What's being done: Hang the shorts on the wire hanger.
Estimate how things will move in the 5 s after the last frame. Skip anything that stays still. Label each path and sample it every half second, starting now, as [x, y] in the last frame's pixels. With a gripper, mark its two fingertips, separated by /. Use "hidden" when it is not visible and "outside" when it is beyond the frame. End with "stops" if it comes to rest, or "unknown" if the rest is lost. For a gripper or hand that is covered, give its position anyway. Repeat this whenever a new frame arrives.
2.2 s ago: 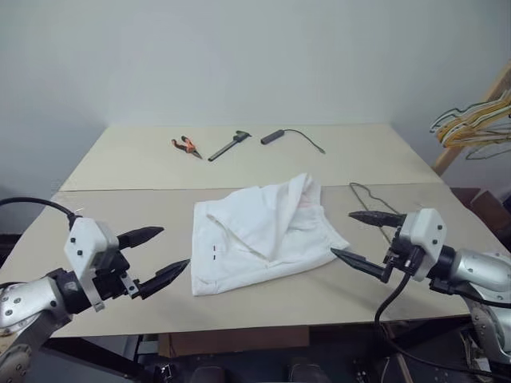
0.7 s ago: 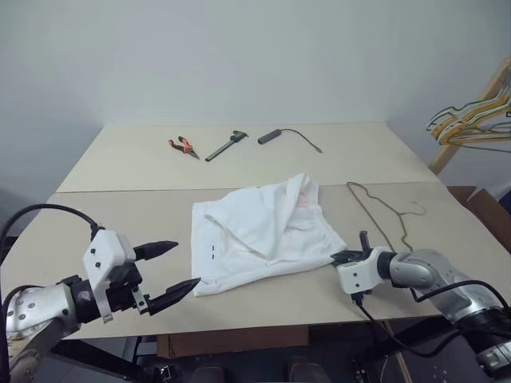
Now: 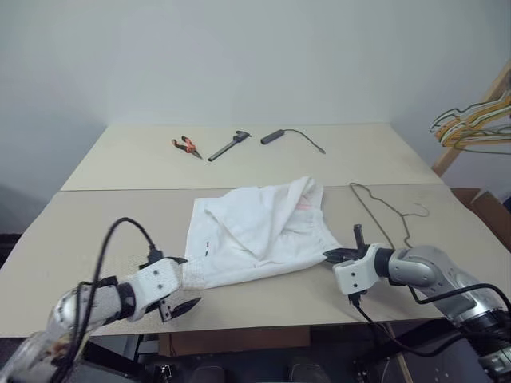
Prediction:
white shorts: [261, 234] [259, 231] [252, 219] [244, 205] [236, 191] [239, 232] [245, 250] [248, 254] stops
green wire hanger: [385, 214] [385, 214] [375, 210] [364, 206] [352, 202] [368, 208] [379, 212] [379, 212] [379, 212] [378, 211] [375, 209]
left gripper: [188, 260]/[202, 298] [202, 268]/[204, 274] [195, 254]/[195, 256] [185, 237]/[185, 239] [175, 220]/[175, 223] [173, 292]/[173, 296] [184, 323]/[185, 326] [191, 334]/[190, 347] [189, 299]/[190, 330] [202, 220]/[211, 258] [221, 216]/[229, 253]
right gripper: [323, 253]/[325, 259] [320, 250]/[322, 256] [320, 231]/[322, 237] [320, 208]/[322, 213] [320, 185]/[322, 190] [316, 243]/[318, 248] [325, 269]/[328, 275] [336, 273]/[342, 287] [362, 258]/[361, 280] [396, 206]/[382, 226] [398, 200]/[389, 226]

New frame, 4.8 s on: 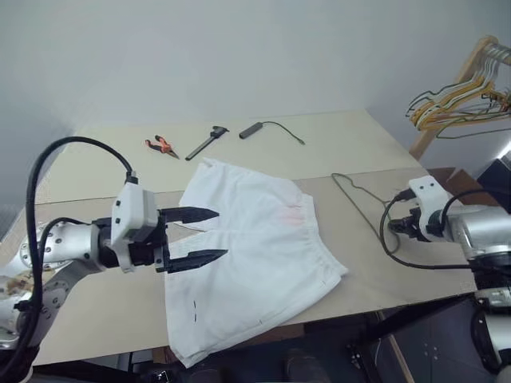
white shorts: [248, 256] [248, 256] [248, 256] [248, 256] [248, 256] [248, 256] [248, 256] [248, 256] [248, 256] [248, 256] [234, 261]
green wire hanger: [375, 209] [375, 209] [375, 209] [379, 226] [380, 230] [379, 228] [378, 225] [384, 229] [388, 216] [417, 152] [343, 155]
left gripper: [220, 214]/[228, 251] [222, 219]/[230, 256] [222, 224]/[229, 261] [222, 228]/[229, 264] [222, 224]/[230, 259] [221, 215]/[230, 248] [217, 212]/[228, 242] [220, 215]/[230, 247] [225, 206]/[236, 237] [232, 184]/[244, 213] [239, 169]/[251, 194]
right gripper: [398, 199]/[388, 225] [398, 202]/[390, 227] [390, 222]/[385, 247] [396, 234]/[390, 255] [406, 231]/[387, 244] [400, 225]/[381, 237] [387, 233]/[370, 244] [391, 248]/[385, 255] [397, 242]/[395, 244] [413, 184]/[411, 188] [365, 169]/[364, 173]

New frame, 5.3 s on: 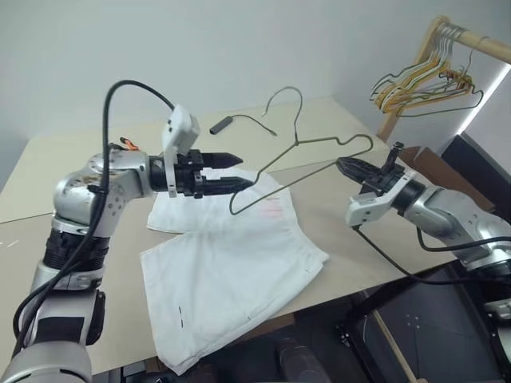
white shorts: [225, 264] [225, 264] [225, 264] [225, 264] [230, 261] [238, 257] [244, 255] [249, 252] [252, 250] [256, 249] [259, 248]
green wire hanger: [299, 157] [295, 153] [290, 145] [275, 162] [277, 181] [279, 190] [275, 191] [304, 180] [351, 176] [372, 207] [387, 233]
left gripper: [244, 160]/[255, 183] [252, 181]/[259, 196] [256, 190]/[258, 195] [237, 196]/[238, 199] [234, 205]/[235, 209] [235, 211]/[235, 215] [231, 217]/[232, 227] [211, 212]/[217, 240] [196, 206]/[205, 246] [195, 210]/[204, 254] [195, 214]/[203, 260]
right gripper: [337, 160]/[336, 164] [334, 155]/[333, 159] [332, 150]/[331, 154] [339, 163]/[330, 199] [336, 172]/[331, 210] [325, 190]/[324, 214] [315, 208]/[315, 217] [335, 217]/[335, 220] [369, 227]/[368, 230] [384, 256]/[383, 259] [394, 280]/[394, 283]

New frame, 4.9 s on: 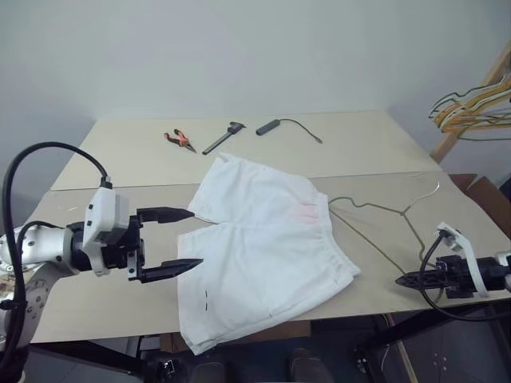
white shorts: [259, 248] [260, 248] [263, 247] [261, 247] [261, 246] [259, 246] [261, 245] [265, 239] [252, 240] [229, 247] [220, 252]
green wire hanger: [389, 233] [378, 232] [366, 225] [357, 220] [357, 216] [353, 213] [346, 212] [347, 186] [312, 170] [271, 170] [265, 174]
left gripper: [195, 214]/[204, 260] [193, 215]/[202, 260] [191, 213]/[202, 258] [192, 214]/[202, 260] [192, 216]/[202, 262] [193, 214]/[203, 260] [193, 217]/[203, 264] [194, 217]/[204, 263] [187, 174]/[194, 223] [199, 142]/[196, 189] [212, 166]/[208, 191]
right gripper: [396, 279]/[395, 282] [387, 281]/[387, 284] [376, 270]/[376, 273] [368, 262]/[367, 264] [367, 258]/[366, 260] [363, 253]/[363, 256] [357, 252]/[357, 255] [354, 228]/[354, 230] [332, 208]/[332, 211] [311, 204]/[310, 208] [309, 206]/[308, 209]

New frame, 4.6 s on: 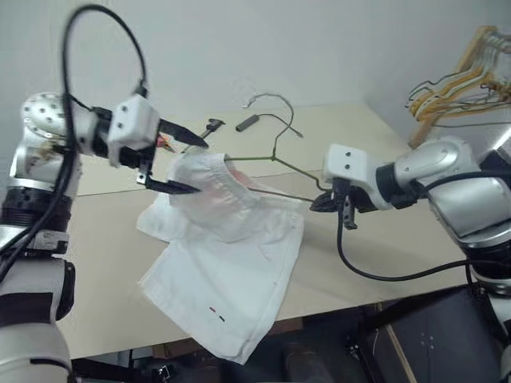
white shorts: [225, 249] [218, 253] [214, 255] [214, 255] [214, 254] [220, 257] [231, 258] [237, 257] [237, 256] [237, 255] [248, 244]
green wire hanger: [269, 171] [264, 175] [253, 172] [240, 160] [239, 155] [233, 167] [226, 181] [225, 190] [225, 197] [226, 205] [236, 188]
left gripper: [209, 146]/[201, 191] [213, 170]/[210, 191] [210, 186]/[210, 191] [201, 187]/[201, 191] [201, 187]/[201, 190] [195, 196]/[195, 200] [189, 207]/[189, 210] [187, 212]/[187, 215] [187, 216]/[187, 219] [187, 220]/[187, 223] [195, 203]/[195, 207]
right gripper: [311, 206]/[310, 209] [308, 206]/[307, 210] [340, 191]/[330, 204] [355, 183]/[333, 205] [287, 207]/[272, 219] [284, 210]/[279, 214] [301, 204]/[299, 207] [307, 199]/[304, 203] [309, 193]/[303, 200] [311, 188]/[302, 197] [311, 167]/[295, 196]

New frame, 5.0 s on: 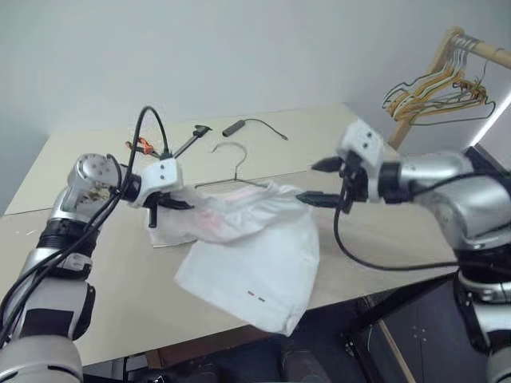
white shorts: [248, 244] [259, 238] [262, 237] [280, 241] [328, 235] [393, 216] [450, 200] [476, 208] [487, 219] [489, 228] [491, 238]
green wire hanger: [236, 188] [245, 180] [253, 172] [290, 171] [379, 179] [446, 186] hidden hidden hidden hidden hidden
left gripper: [195, 203]/[195, 207] [204, 197]/[204, 200] [206, 187]/[208, 197] [191, 165]/[199, 191] [207, 111]/[225, 141] [236, 70]/[260, 98] [246, 76]/[269, 106] [251, 78]/[274, 111] [255, 80]/[277, 115] [258, 83]/[279, 120] [257, 89]/[279, 125]
right gripper: [311, 167]/[295, 196] [292, 185]/[287, 203] [286, 197]/[285, 205] [316, 212]/[314, 216] [376, 223]/[374, 227] [442, 215]/[441, 218] [481, 196]/[479, 199] outside outside outside outside

